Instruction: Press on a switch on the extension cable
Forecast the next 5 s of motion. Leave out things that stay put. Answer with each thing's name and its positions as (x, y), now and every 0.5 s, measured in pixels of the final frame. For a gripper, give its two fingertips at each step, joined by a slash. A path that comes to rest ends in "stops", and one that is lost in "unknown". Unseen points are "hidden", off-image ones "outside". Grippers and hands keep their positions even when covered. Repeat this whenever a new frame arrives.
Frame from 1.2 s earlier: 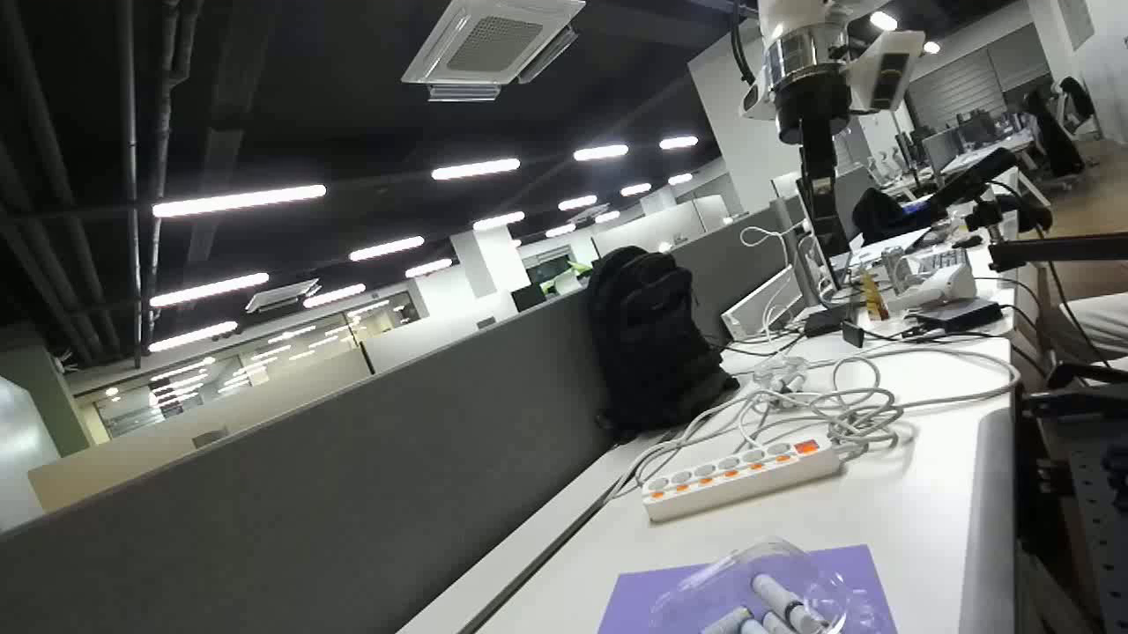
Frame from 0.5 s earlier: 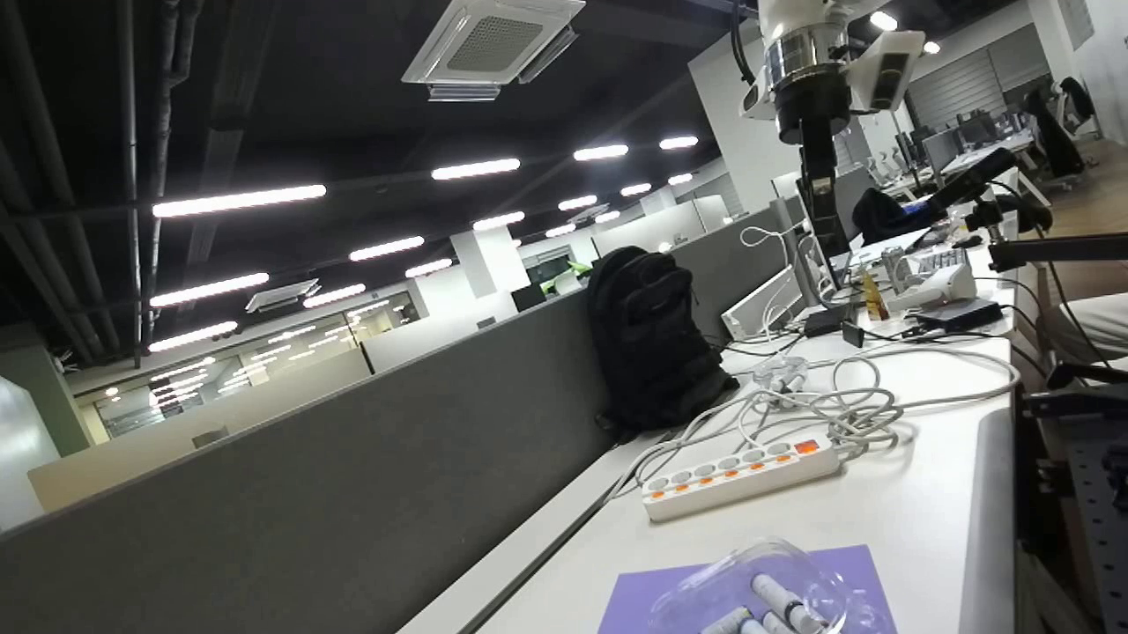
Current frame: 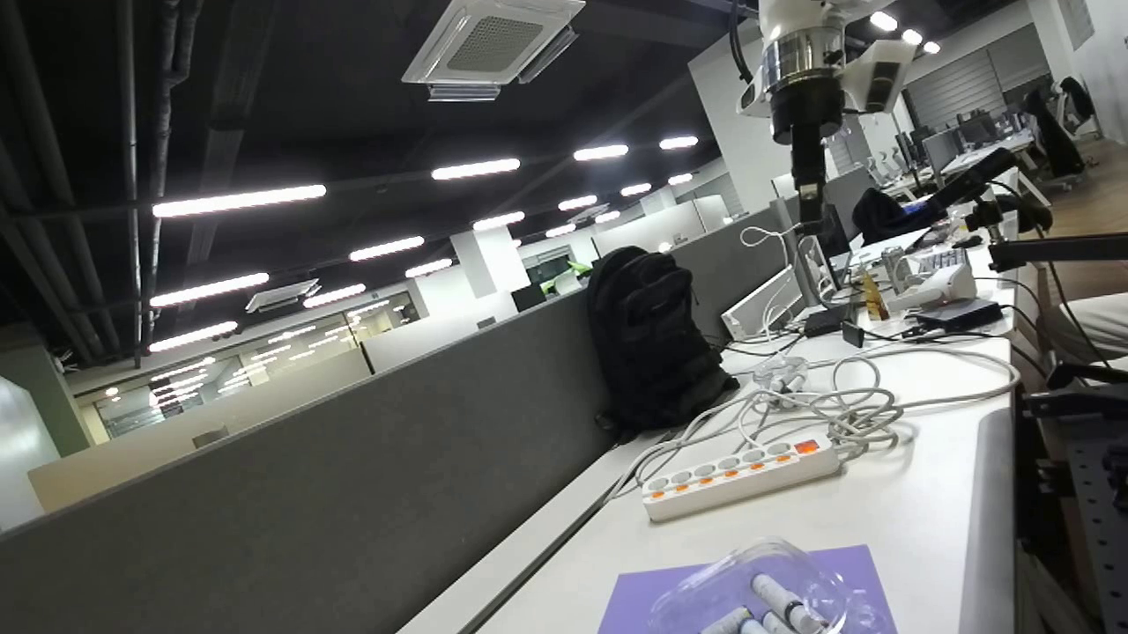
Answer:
black robot gripper: (812, 234)/(812, 224) (771, 265)/(774, 262) (750, 305)/(752, 303) (742, 337)/(744, 335) (736, 368)/(738, 366) (734, 396)/(735, 394) (744, 413)/(746, 412) (751, 436)/(753, 434) (753, 454)/(755, 452) (754, 465)/(756, 461) (753, 464)/(755, 461)

